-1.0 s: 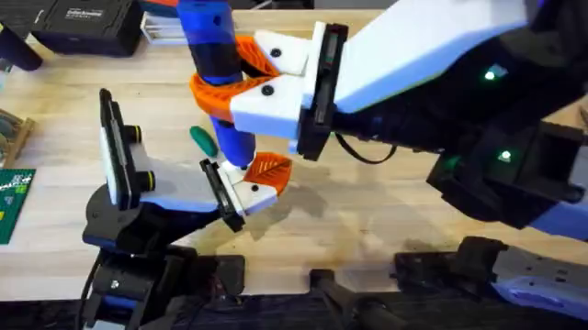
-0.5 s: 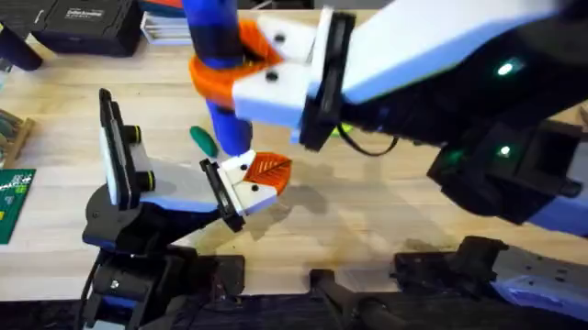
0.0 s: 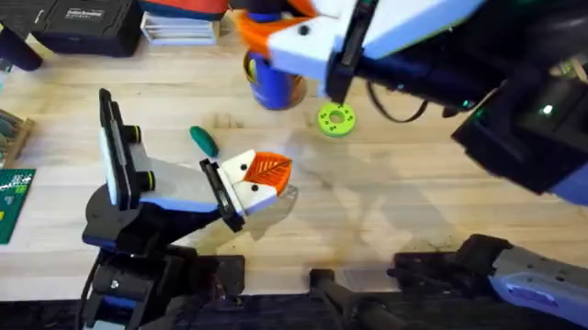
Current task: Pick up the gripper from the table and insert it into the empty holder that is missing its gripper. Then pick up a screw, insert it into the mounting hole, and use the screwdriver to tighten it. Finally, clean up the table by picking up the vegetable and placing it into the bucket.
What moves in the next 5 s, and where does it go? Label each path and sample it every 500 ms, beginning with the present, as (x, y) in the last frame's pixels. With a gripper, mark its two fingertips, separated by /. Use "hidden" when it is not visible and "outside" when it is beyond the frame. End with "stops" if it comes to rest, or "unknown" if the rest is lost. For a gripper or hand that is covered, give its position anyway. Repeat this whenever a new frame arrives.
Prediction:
blue electric screwdriver: (266, 44) hidden hidden (384, 80) stops
left gripper: (290, 159)/(292, 162) (290, 159)/(292, 162) (290, 159)/(292, 162) (287, 156)/(295, 167) (274, 135)/(306, 179) (192, 112)/(250, 126) (202, 115)/(226, 137) (213, 119)/(203, 147) (223, 122)/(179, 157) (219, 129)/(188, 150) (214, 136)/(198, 144)
right gripper: (236, 22)/(263, 0) (388, 57)/(395, 39) (376, 90)/(379, 72) (374, 109)/(393, 49) (370, 58)/(411, 3) (354, 57)/(398, 9) stops

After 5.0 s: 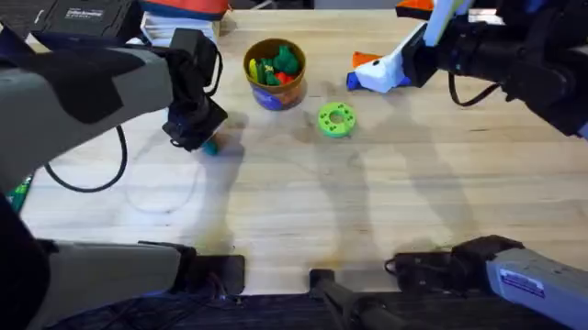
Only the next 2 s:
green toy cucumber: (206, 140) (203, 130) (220, 49) (250, 59) (273, 66)
left gripper: (214, 136)/(198, 144) (214, 124)/(194, 134) (231, 39)/(208, 49) (263, 47)/(238, 55) (288, 52)/(263, 60)

